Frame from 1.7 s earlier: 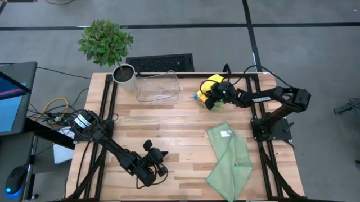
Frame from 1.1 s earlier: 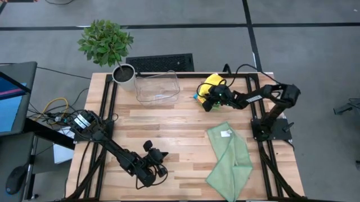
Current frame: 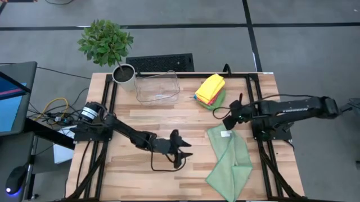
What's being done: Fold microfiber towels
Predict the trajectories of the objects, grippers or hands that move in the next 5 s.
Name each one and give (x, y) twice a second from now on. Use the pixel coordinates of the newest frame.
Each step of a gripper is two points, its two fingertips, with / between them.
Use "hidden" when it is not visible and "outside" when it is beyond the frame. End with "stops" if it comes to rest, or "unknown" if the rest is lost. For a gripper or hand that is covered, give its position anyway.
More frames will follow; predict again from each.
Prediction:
light green microfiber towel: (230, 161) (230, 161) (230, 161) (228, 162) (227, 162) (226, 163) (225, 163) (222, 163) stops
robot's left gripper: (191, 147)/(192, 154) (190, 152)/(190, 160) (189, 152)/(190, 160) (194, 147)/(193, 156) (194, 143)/(193, 153) (196, 145)/(194, 155) (197, 149)/(196, 154) (195, 146)/(195, 147) (193, 144)/(193, 144) stops
robot's right gripper: (225, 121)/(230, 117) (223, 127)/(227, 124) (210, 131)/(210, 130) (202, 141)/(202, 141) (196, 149)/(196, 149) (195, 149)/(195, 148) (193, 150)/(193, 149) (202, 166)/(203, 165) (214, 185)/(214, 184) (214, 191)/(215, 188) (205, 197)/(207, 186)

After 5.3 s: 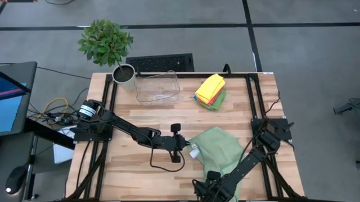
light green microfiber towel: (220, 162) (219, 162) (205, 151) (186, 138) (178, 128) (177, 121) (177, 122) (177, 135) stops
robot's left gripper: (190, 144)/(190, 144) (189, 143)/(189, 143) (179, 138)/(179, 138) (154, 124)/(154, 124) (143, 102)/(143, 102) (139, 94)/(139, 94) (143, 126)/(143, 126) (143, 141)/(143, 141) (145, 136)/(145, 136) stops
robot's right gripper: (206, 199)/(208, 189) (208, 187)/(209, 186) (204, 173)/(204, 173) (206, 146)/(206, 146) (210, 113)/(210, 113) (215, 95)/(215, 95) (207, 139)/(207, 139) (206, 154)/(206, 154) (210, 141)/(211, 139) (208, 145)/(210, 141) (205, 139)/(206, 136)

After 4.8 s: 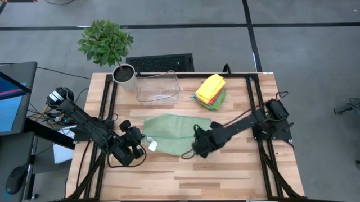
robot's left gripper: (145, 135)/(145, 135) (145, 135)/(145, 135) (146, 134)/(146, 134) (146, 134)/(146, 134) (146, 134)/(146, 134) (146, 134)/(146, 134) (146, 134)/(146, 134) (146, 119)/(146, 119) (147, 118)/(147, 118) (147, 117)/(147, 117) (148, 115)/(148, 115)
robot's right gripper: (205, 141)/(207, 138) (205, 140)/(206, 136) (208, 137)/(208, 136) (205, 136)/(207, 132) (205, 138)/(207, 132) (204, 137)/(205, 133) (204, 135)/(204, 134) (211, 122)/(211, 122) (211, 122)/(211, 121) (209, 121)/(210, 119) (210, 119)/(211, 117)

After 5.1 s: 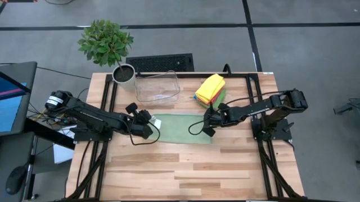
light green microfiber towel: (177, 128) (177, 128) (177, 128) (177, 128) (177, 129) (178, 133) (178, 137) stops
robot's left gripper: (148, 115)/(148, 116) (146, 115)/(149, 120) (152, 121)/(155, 126) (150, 131)/(150, 131) (152, 140)/(152, 140) (151, 143)/(151, 143) (149, 150)/(149, 150) (153, 141)/(153, 141) (145, 126)/(145, 126) stops
robot's right gripper: (210, 119)/(211, 118) (208, 120)/(211, 116) (197, 128)/(199, 124) (197, 131)/(200, 127) (196, 143)/(198, 139) (200, 148)/(201, 144) (201, 156)/(202, 152) (196, 143)/(198, 139) (194, 132)/(197, 129) (197, 129)/(199, 126) (198, 132)/(200, 129)

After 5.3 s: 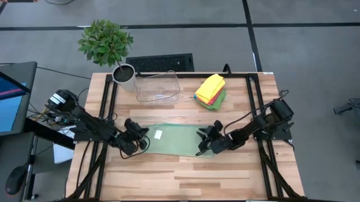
robot's left gripper: (149, 129)/(149, 129) (148, 125)/(148, 125) (150, 124)/(150, 124) (151, 127)/(151, 127) (153, 126)/(153, 126) (153, 135)/(153, 135) (159, 148)/(159, 148) (158, 150)/(158, 150) stops
robot's right gripper: (197, 132)/(199, 129) (196, 134)/(198, 131) (196, 134)/(199, 130) (202, 130)/(205, 127) (207, 129)/(210, 126) (203, 136)/(205, 132) (183, 151)/(184, 146) (184, 152)/(186, 148) (173, 155)/(174, 150) (170, 156)/(171, 152) (176, 157)/(176, 155)

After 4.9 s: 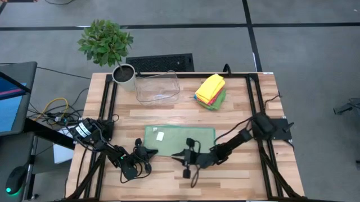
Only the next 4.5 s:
robot's right gripper: (171, 158)/(171, 156) (192, 155)/(192, 155) (202, 154)/(202, 154) (205, 154)/(205, 153) (208, 153)/(208, 153) (209, 159)/(210, 157) (211, 159)/(213, 153) (213, 159)/(214, 154) (206, 152)/(206, 151) (182, 152)/(182, 151)

